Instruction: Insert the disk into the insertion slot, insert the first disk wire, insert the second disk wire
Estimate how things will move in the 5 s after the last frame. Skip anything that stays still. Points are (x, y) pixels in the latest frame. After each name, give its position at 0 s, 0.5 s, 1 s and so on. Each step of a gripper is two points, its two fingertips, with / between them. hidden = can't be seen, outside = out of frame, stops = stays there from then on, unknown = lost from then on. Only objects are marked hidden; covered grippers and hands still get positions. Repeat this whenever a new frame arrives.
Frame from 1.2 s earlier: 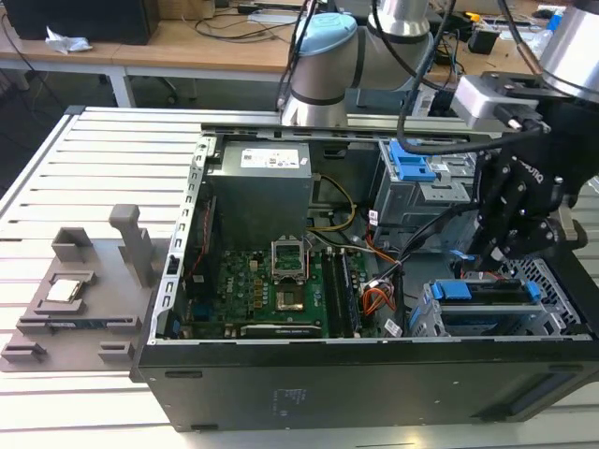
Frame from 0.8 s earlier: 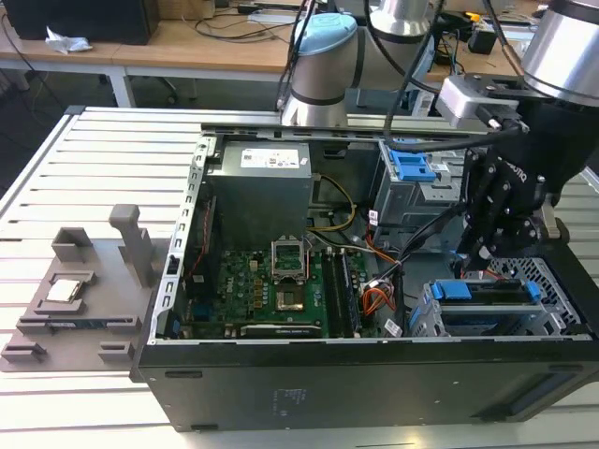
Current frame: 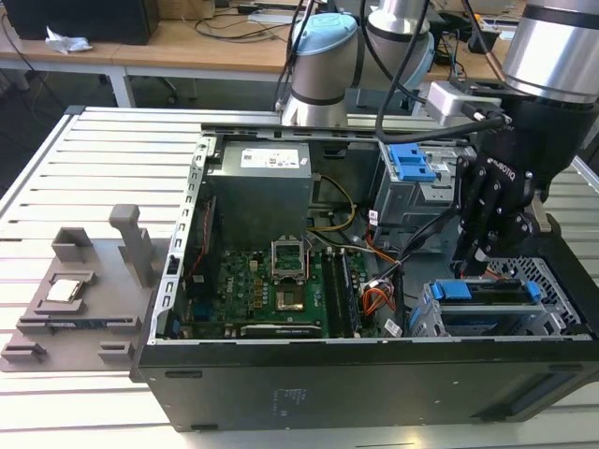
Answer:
blue SATA disk cable: (461, 257) (463, 259) (465, 261) (470, 262) (475, 265) (478, 268) stops
gripper: (465, 257)/(474, 270) (468, 262)/(471, 266) (468, 262)/(470, 265) (475, 261)/(477, 264) (486, 267)/(488, 270) (489, 272)/(492, 276) (489, 273)/(492, 277) (490, 275)/(493, 279) (492, 279)/(494, 283) (490, 280)/(493, 284) (495, 269)/(501, 278)

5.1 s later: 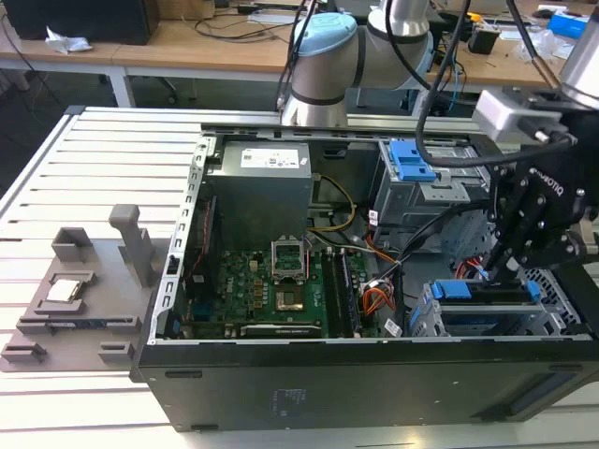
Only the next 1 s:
gripper: (498, 265)/(504, 274) (507, 259)/(507, 259) (508, 256)/(509, 256)

